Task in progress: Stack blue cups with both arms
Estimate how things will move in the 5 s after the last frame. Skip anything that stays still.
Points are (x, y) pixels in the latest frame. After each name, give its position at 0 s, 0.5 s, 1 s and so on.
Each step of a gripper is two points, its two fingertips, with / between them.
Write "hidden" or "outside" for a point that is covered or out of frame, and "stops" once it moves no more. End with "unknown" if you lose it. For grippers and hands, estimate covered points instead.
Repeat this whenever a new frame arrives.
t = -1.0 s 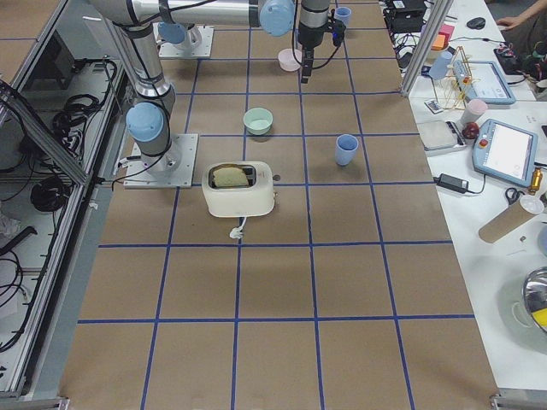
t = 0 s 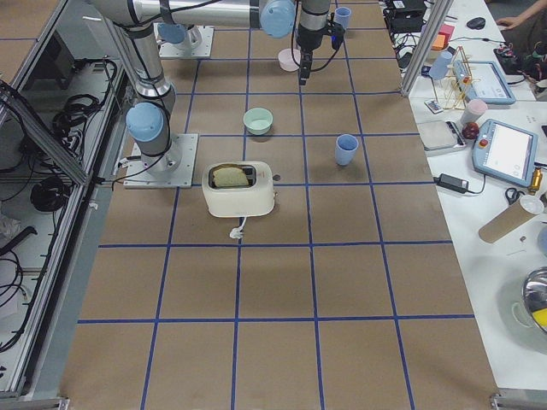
blue cup: (346, 149) (346, 149) (346, 149) (346, 149) (346, 149) (346, 149) (346, 149) (346, 149) (344, 140) (341, 124) (333, 96)
blue cup: (342, 19) (342, 19) (342, 19) (343, 19) (345, 18) (347, 18) (332, 42) (314, 69) (307, 82) stops
right gripper: (302, 85)/(303, 80) (303, 86)/(305, 81) (305, 88)/(306, 82) (319, 105)/(320, 99) (339, 128)/(339, 122) (359, 151)/(358, 145) (357, 158)/(357, 150) (352, 162)/(352, 153) (348, 152)/(348, 143) (344, 132)/(345, 124) (335, 100)/(337, 93)
left gripper: outside outside outside outside outside (351, 18)/(350, 13) (337, 43)/(336, 37) (320, 71)/(319, 66) outside outside outside

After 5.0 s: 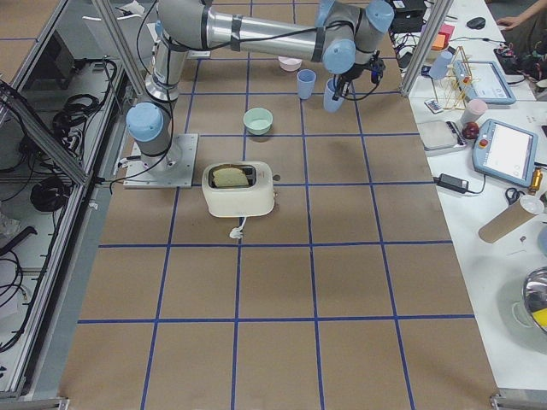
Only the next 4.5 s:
blue cup: (333, 96) (323, 82) (313, 68) (307, 63) (307, 68) (306, 74) stops
right gripper: (335, 100)/(337, 93) (324, 84)/(326, 78) (313, 69)/(315, 63) (307, 61)/(308, 56) (306, 65)/(308, 60) (306, 69)/(308, 64) (312, 74)/(313, 69) (322, 80)/(323, 76) stops

